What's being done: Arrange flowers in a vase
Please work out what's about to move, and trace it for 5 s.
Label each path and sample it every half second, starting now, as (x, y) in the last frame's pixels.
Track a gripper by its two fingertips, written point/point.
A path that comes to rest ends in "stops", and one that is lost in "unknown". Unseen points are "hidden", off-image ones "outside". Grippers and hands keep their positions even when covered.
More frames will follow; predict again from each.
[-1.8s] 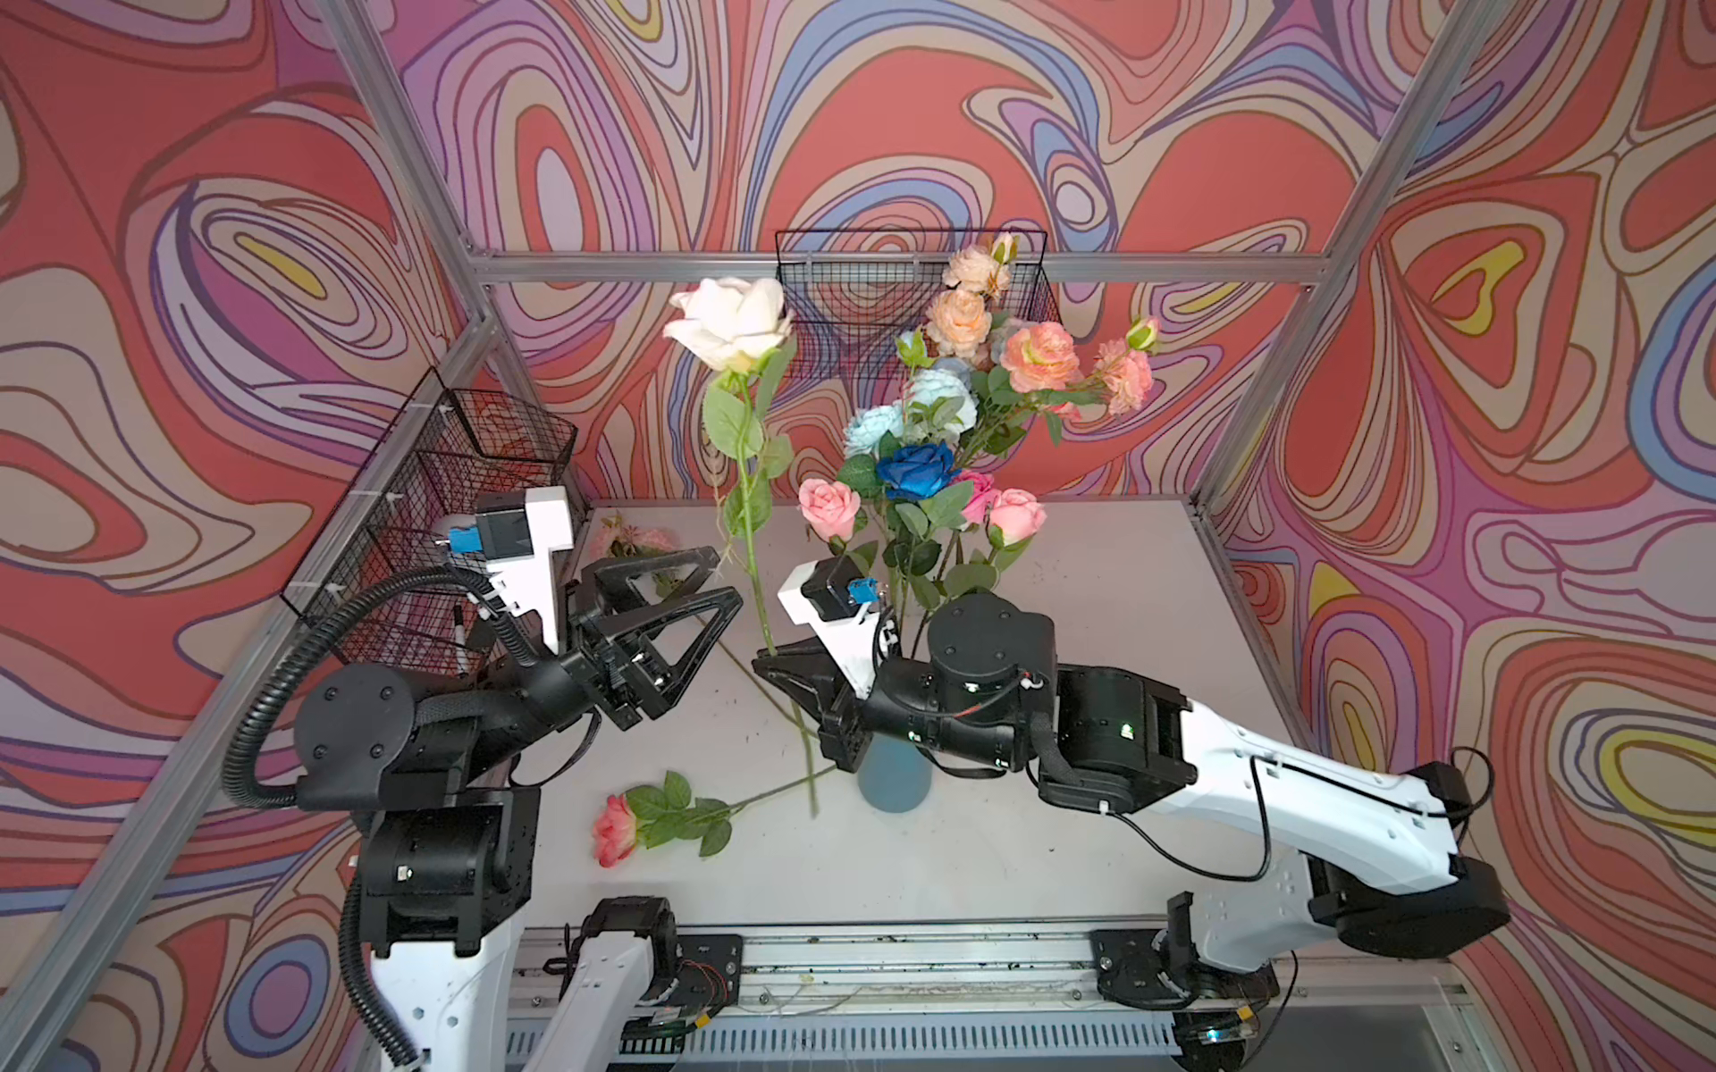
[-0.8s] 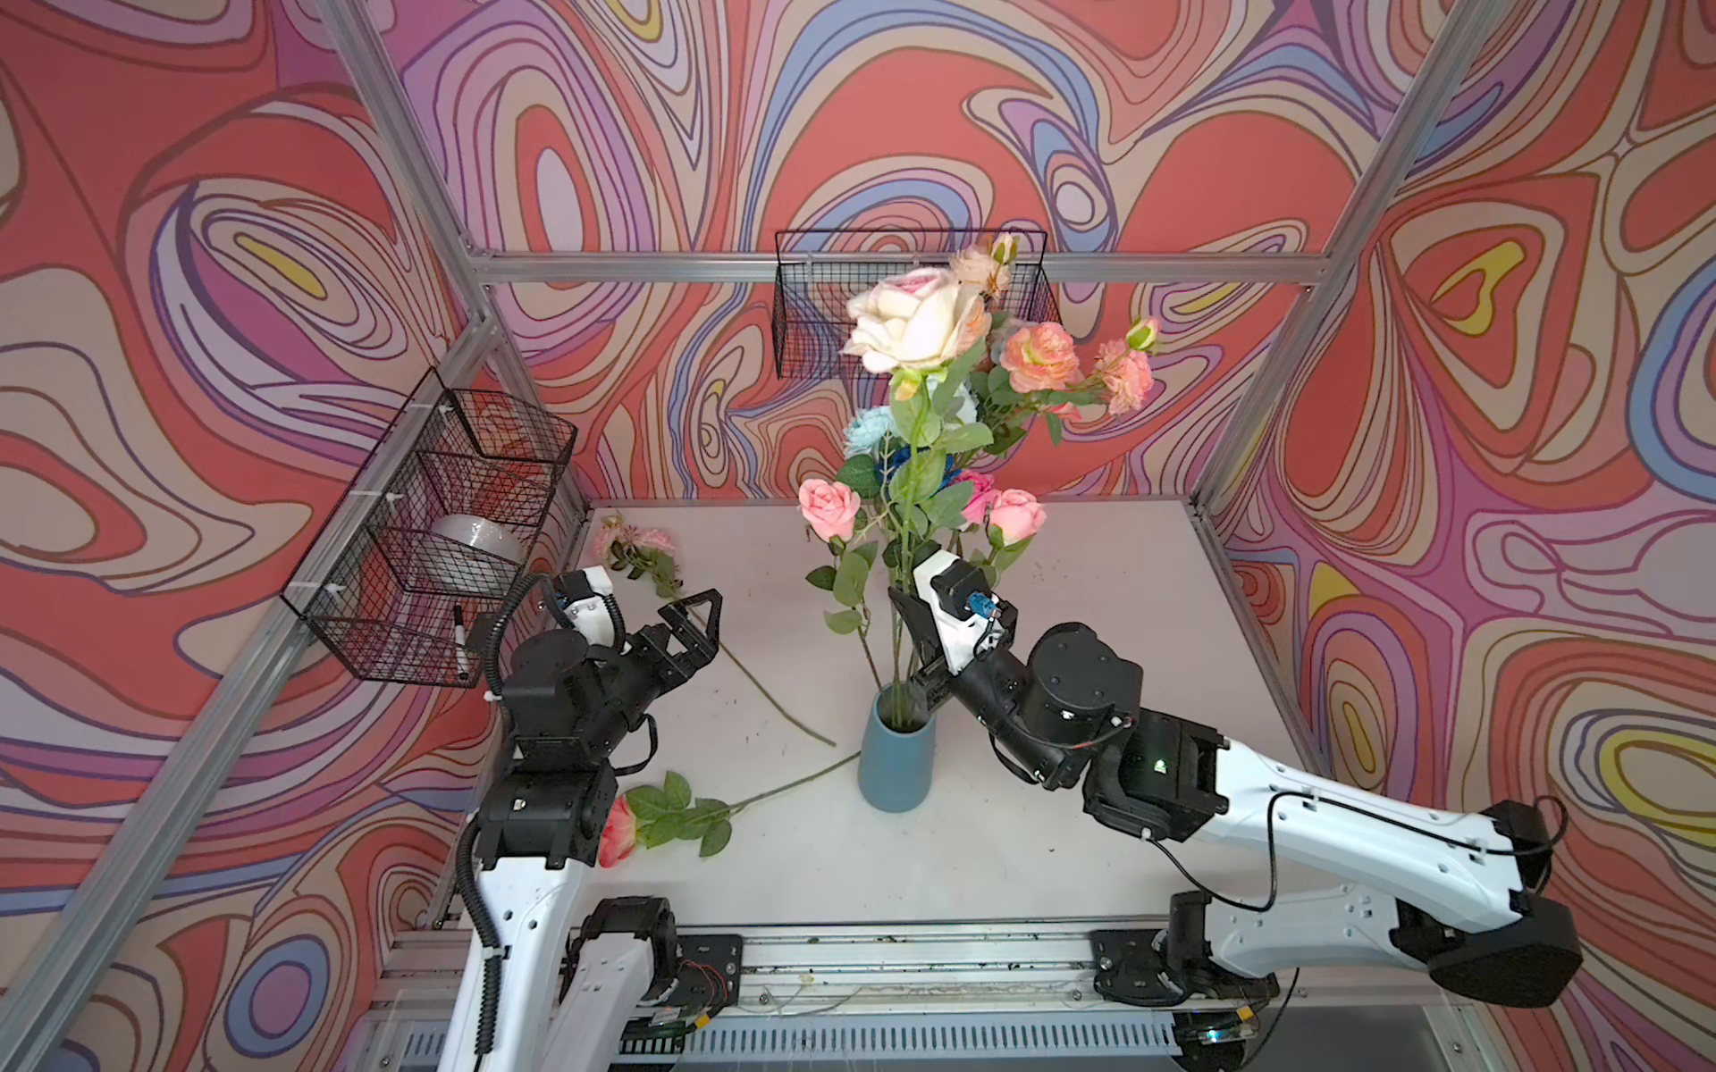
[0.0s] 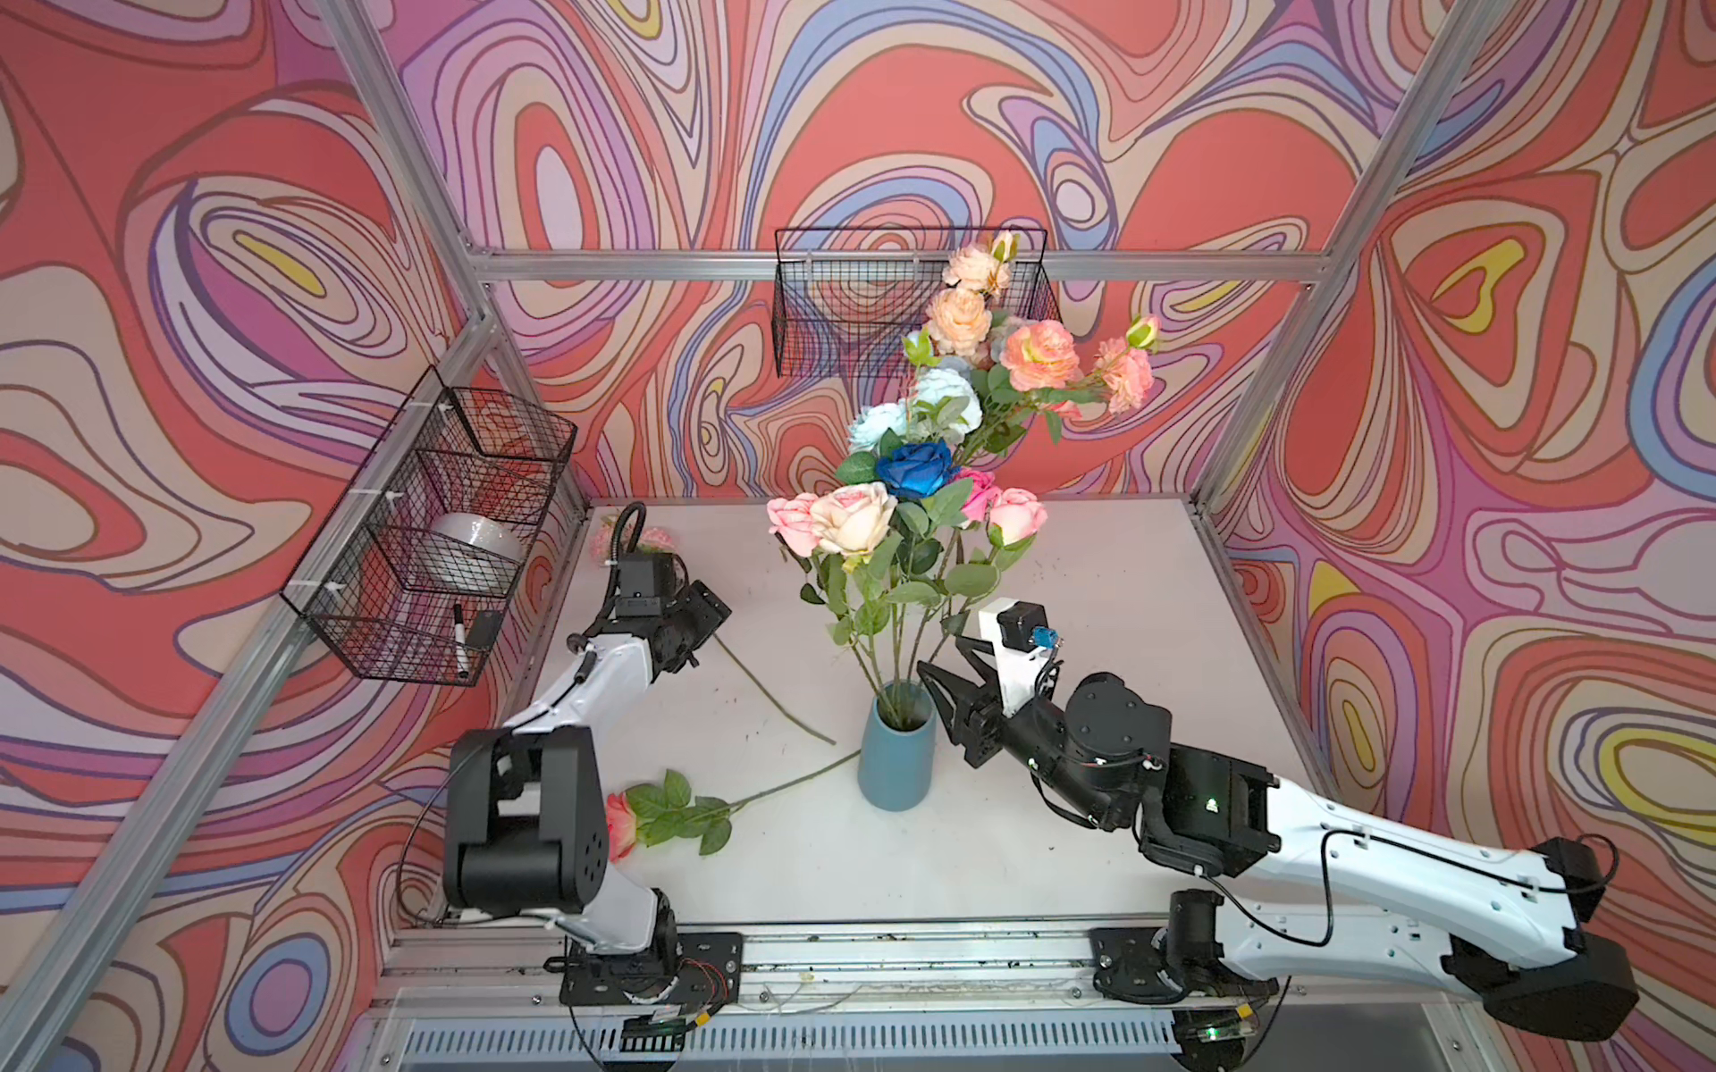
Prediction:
pink peony stem with two blooms and a bud: (686, 608) (686, 608) (673, 592) (660, 575) (643, 545) (654, 479) (686, 414) (705, 390) (870, 334) (959, 345) (935, 420)
robot's left gripper: (689, 639)/(721, 605) (680, 629)/(709, 604) (688, 628)/(690, 627) (673, 589)/(675, 587) (658, 599)/(660, 598) (704, 571)/(706, 571) (743, 563)/(744, 564) (754, 548)/(751, 578) (704, 547)/(730, 560) (705, 602)/(740, 583) (714, 613)/(746, 589)
robot's right gripper: (920, 667)/(954, 645) (959, 660)/(992, 641) (970, 659)/(1004, 641) (969, 658)/(1004, 640) (918, 660)/(954, 635) (851, 689)/(878, 648) (766, 712)/(790, 666) (753, 659)/(753, 658) (865, 618)/(865, 618) (909, 597)/(909, 597) (915, 606)/(916, 606)

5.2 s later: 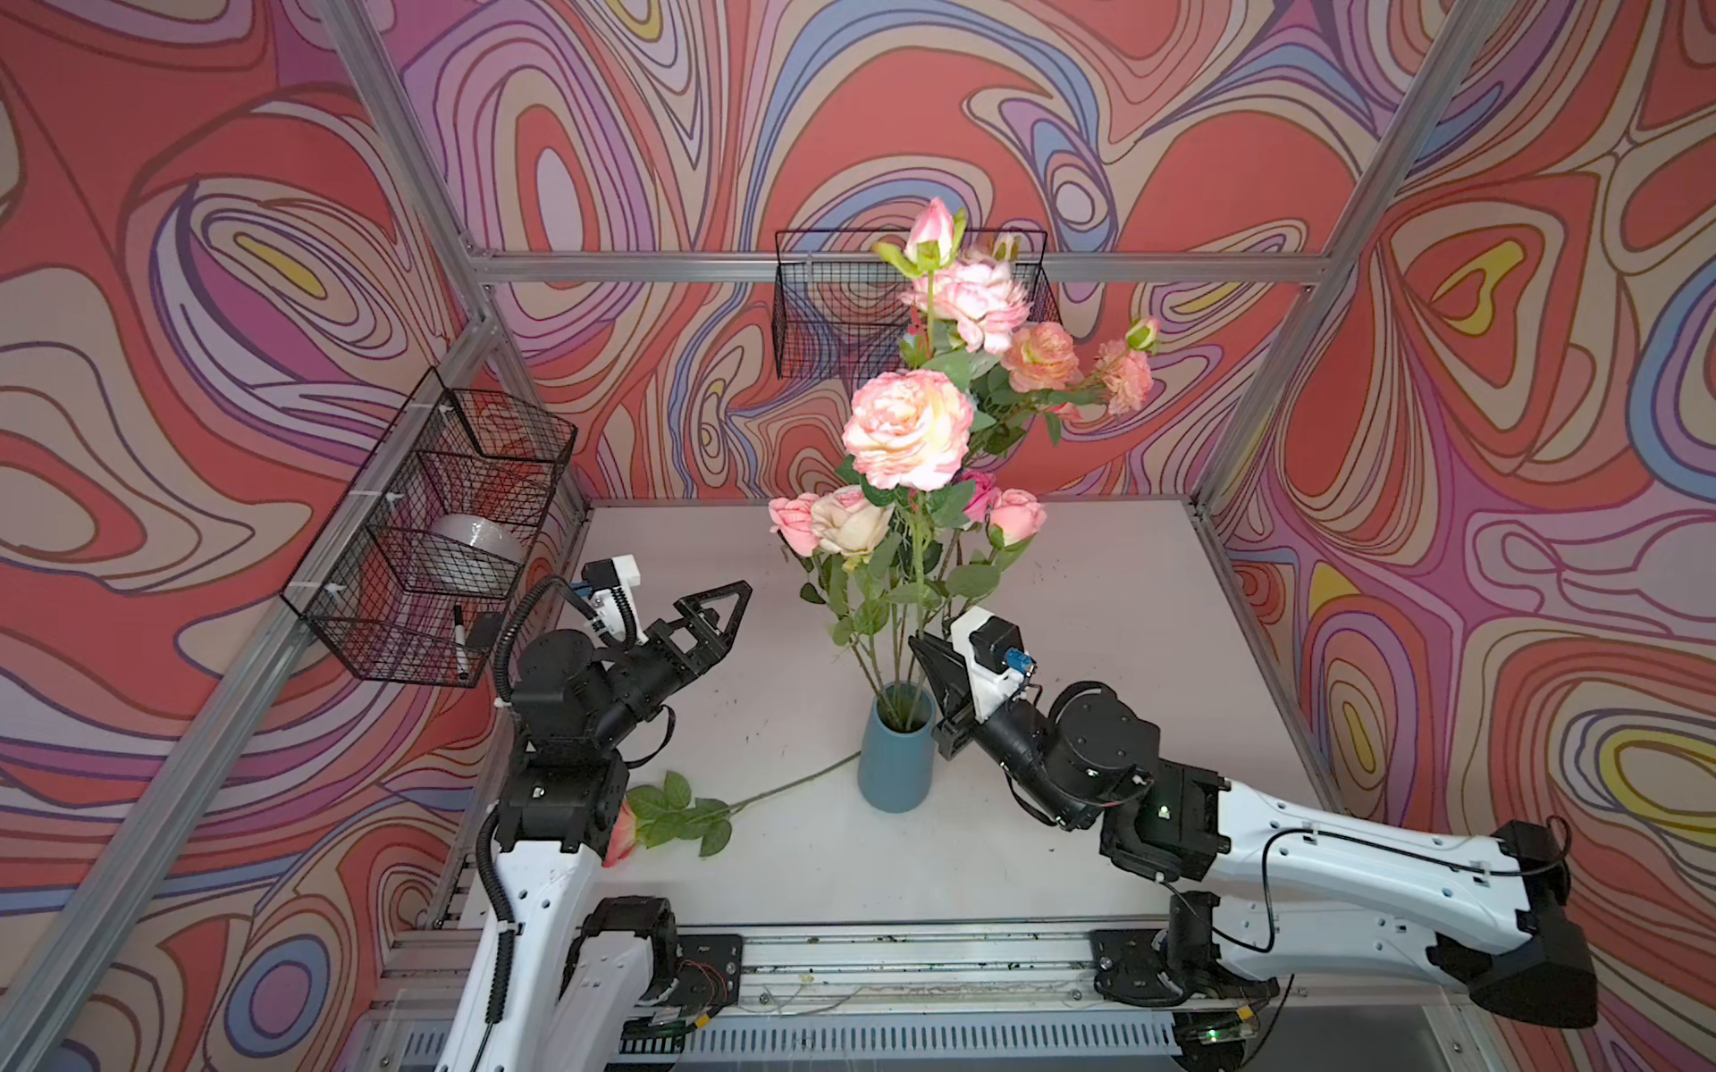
pink peony stem with two blooms and a bud: (925, 450) (922, 536) stops
coral pink rose: (703, 809) (703, 809) (703, 809) (703, 809) (703, 811) (714, 784) (725, 732) (705, 655) (685, 578) (657, 508) (668, 517)
robot's left gripper: (716, 613)/(747, 588) (720, 638)/(751, 608) (728, 742)/(755, 694) (735, 825)/(756, 770) (727, 854)/(750, 800) (720, 795)/(734, 768) (721, 747)/(724, 742) (703, 667)/(704, 666) (672, 571)/(672, 570) (638, 520)/(638, 519) (624, 519)/(626, 518)
robot's right gripper: (913, 639)/(913, 639) (916, 703)/(950, 681) (955, 697)/(988, 682) (997, 694)/(1030, 681) (1024, 696)/(1058, 685) (1049, 699)/(1083, 689) (1055, 700)/(1088, 691) (1053, 701)/(1087, 691) (1043, 701)/(1079, 690) (1032, 682)/(1069, 666) (930, 683)/(964, 650)

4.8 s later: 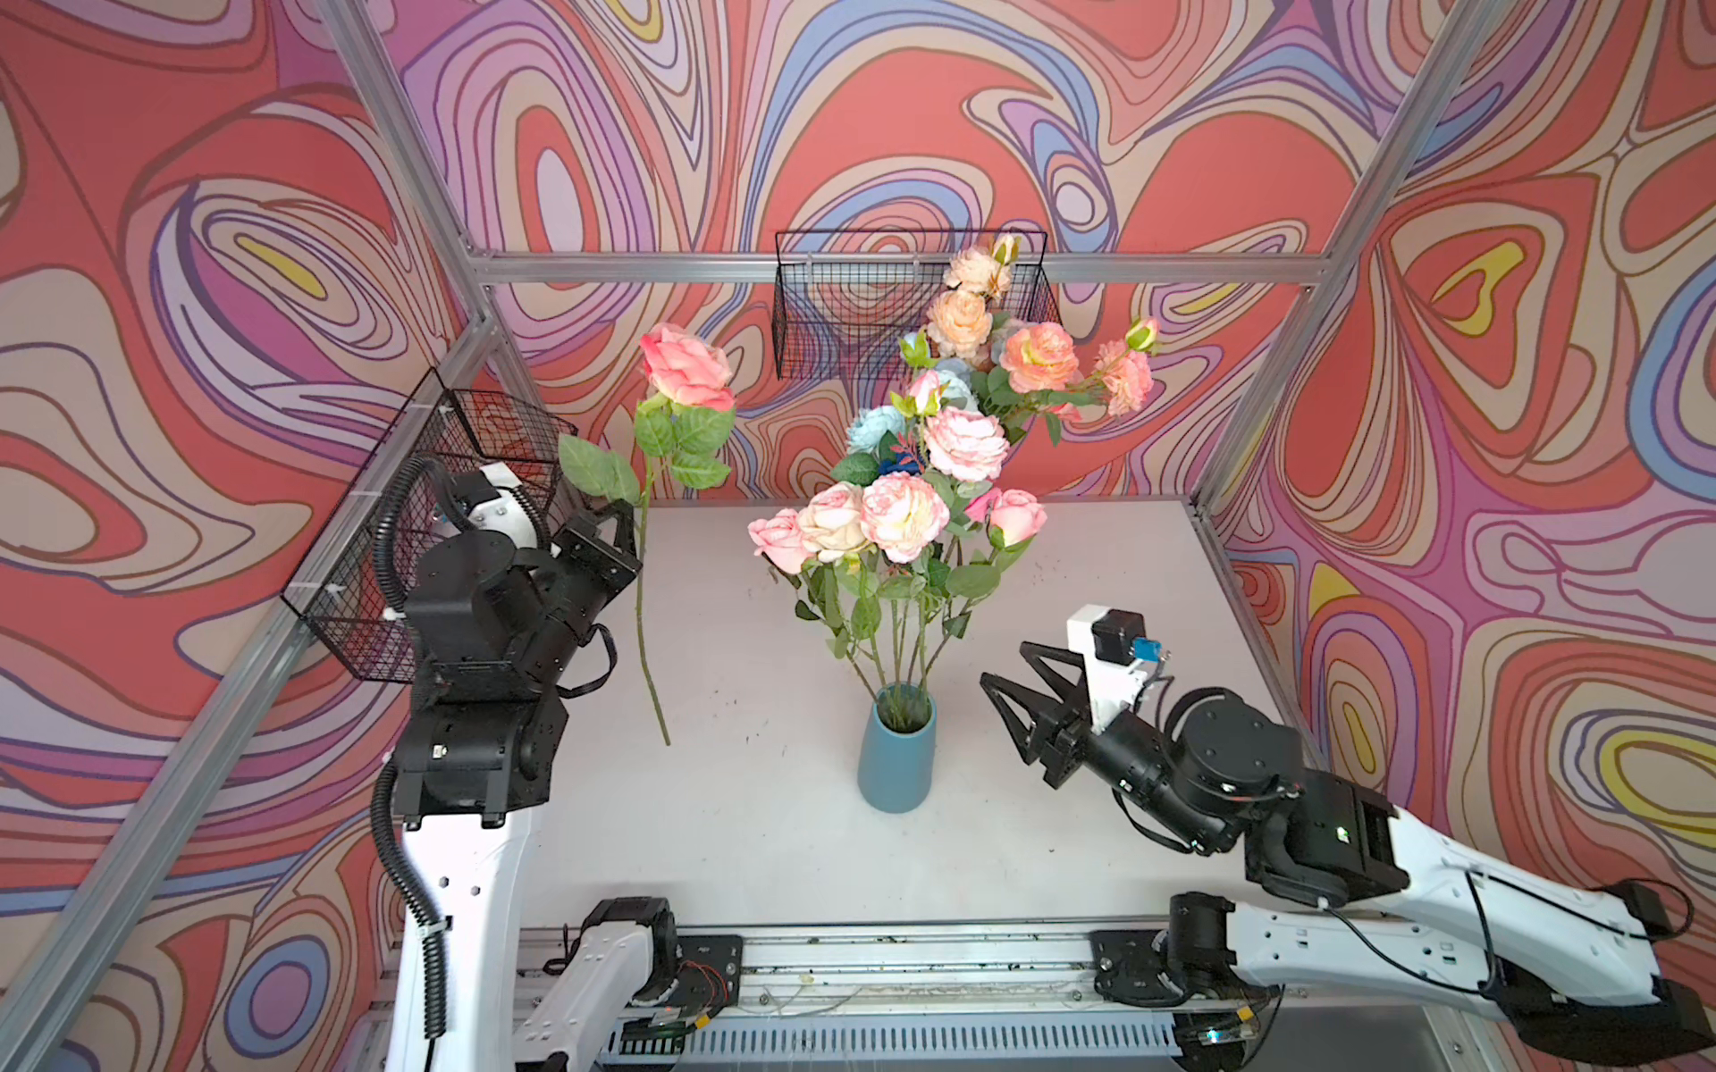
coral pink rose: (657, 482) (684, 568) (719, 619) (755, 670) (783, 710) (783, 710) (761, 689) (730, 683) (702, 647) (618, 555) (543, 484)
robot's left gripper: (626, 506)/(627, 505) (663, 583)/(663, 582) (708, 640)/(732, 599) (725, 642)/(768, 614) (733, 704)/(787, 695) (738, 738)/(791, 734) (735, 715)/(765, 711) (728, 708)/(730, 707) (717, 669)/(718, 669) (672, 614)/(673, 613) (639, 585)/(641, 585)
robot's right gripper: (980, 678)/(1015, 650) (921, 687)/(954, 653) (966, 683)/(999, 653) (974, 694)/(1009, 665) (997, 694)/(1031, 666) (1011, 689)/(1046, 662) (1022, 688)/(1057, 662) (1027, 687)/(1062, 662) (1028, 686)/(1064, 661) (1016, 679)/(1051, 652) (921, 680)/(952, 629)

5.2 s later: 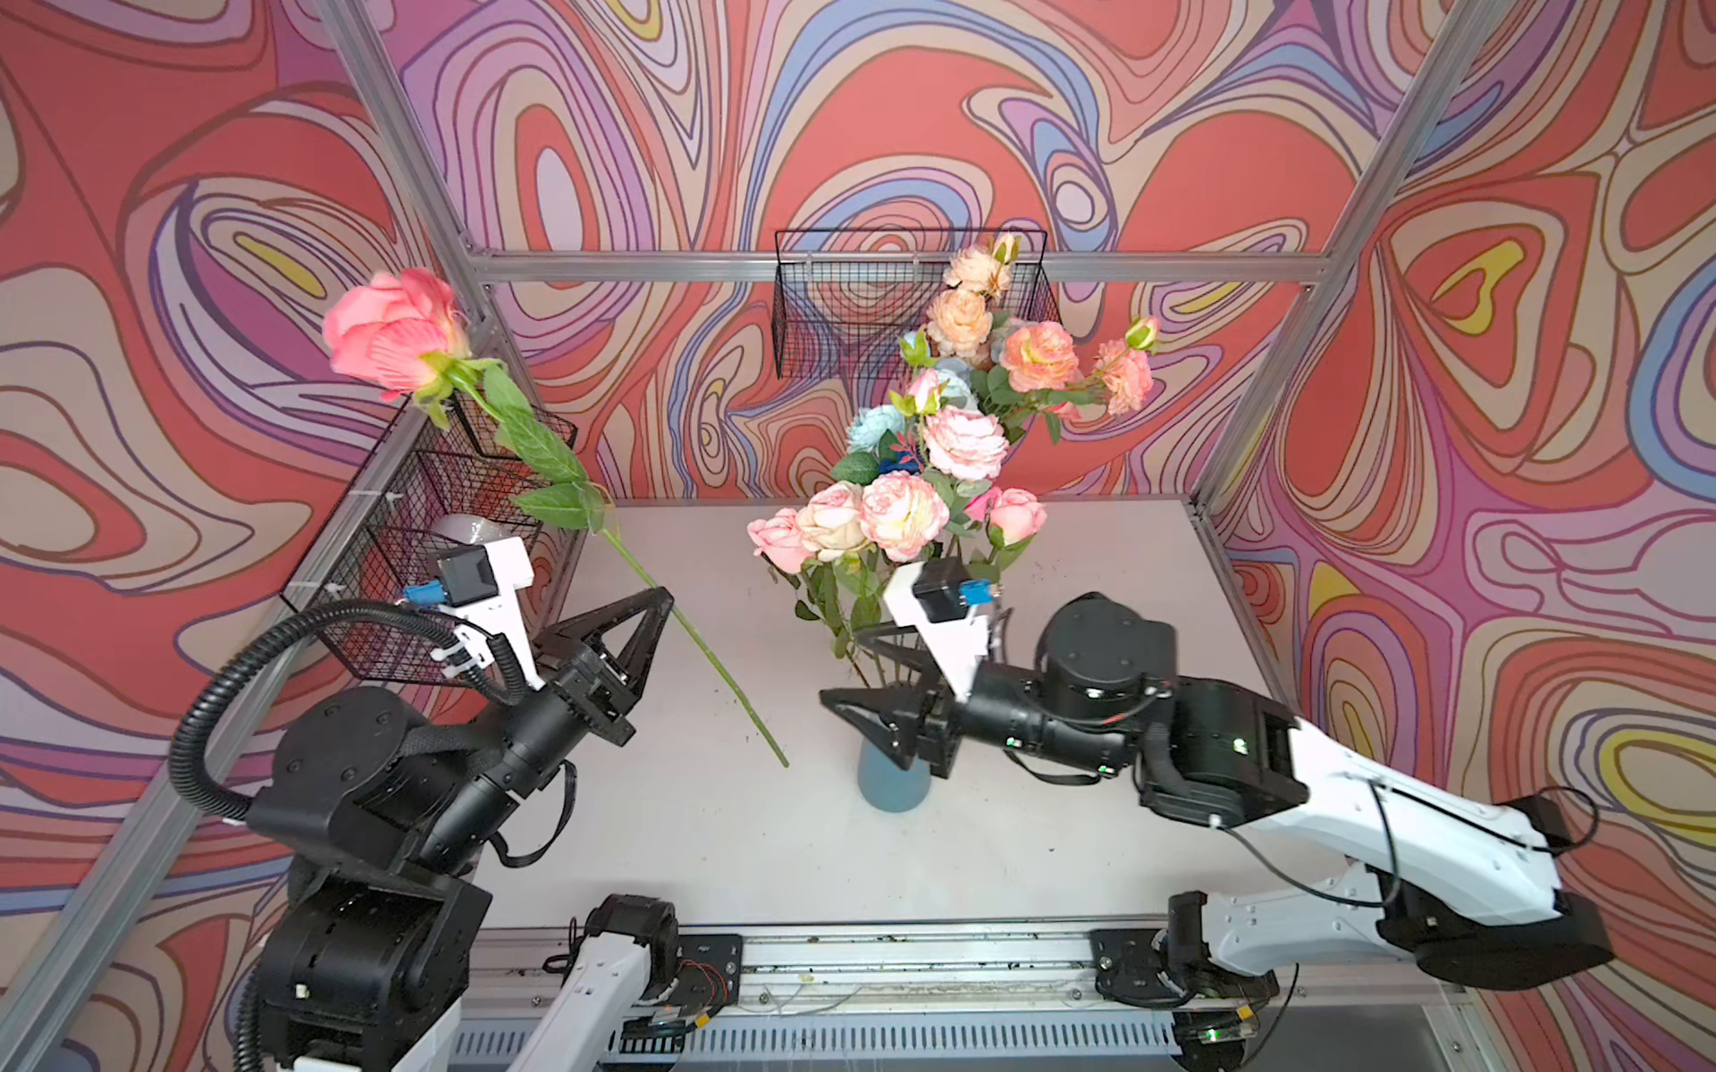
coral pink rose: (523, 466) (627, 466) (763, 447) (955, 405) (921, 484) (892, 543) (850, 637) (812, 718) stops
robot's left gripper: (669, 590)/(670, 591) (745, 621)/(746, 622) (735, 590)/(764, 633) (691, 607)/(738, 623) (697, 603)/(742, 611) (708, 605)/(751, 607) (684, 620)/(733, 606) (623, 643)/(684, 602) (628, 632)/(695, 610) (639, 665)/(704, 656) (643, 658)/(708, 650)
robot's right gripper: (822, 697)/(854, 640) (745, 678)/(769, 635) (800, 669)/(800, 668) (909, 620)/(909, 620) (901, 634)/(901, 634) (888, 686)/(916, 661) (963, 698)/(1011, 672) (995, 680)/(1070, 672) (1041, 610)/(1113, 625) (1057, 596)/(1129, 609) (1115, 557)/(1188, 572)

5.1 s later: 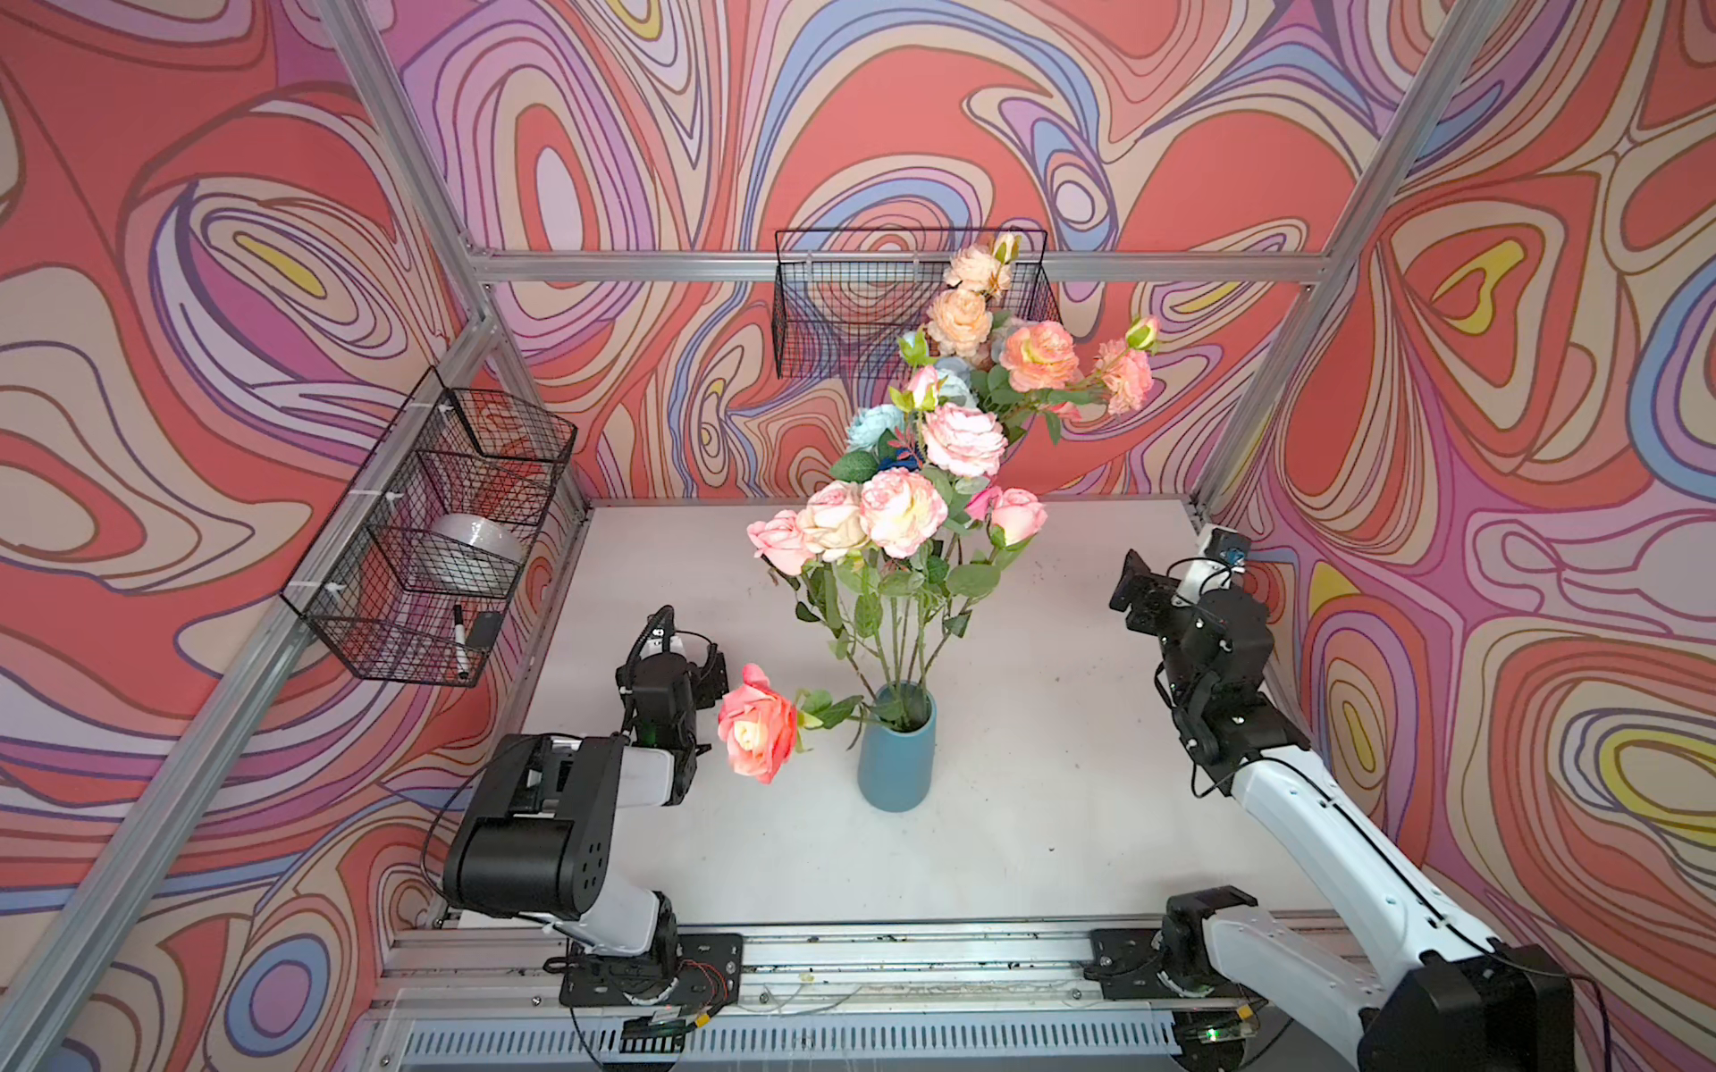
robot's right gripper: (1127, 555)/(1198, 571) (1091, 618)/(1155, 622) (1075, 629)/(1134, 632) stops

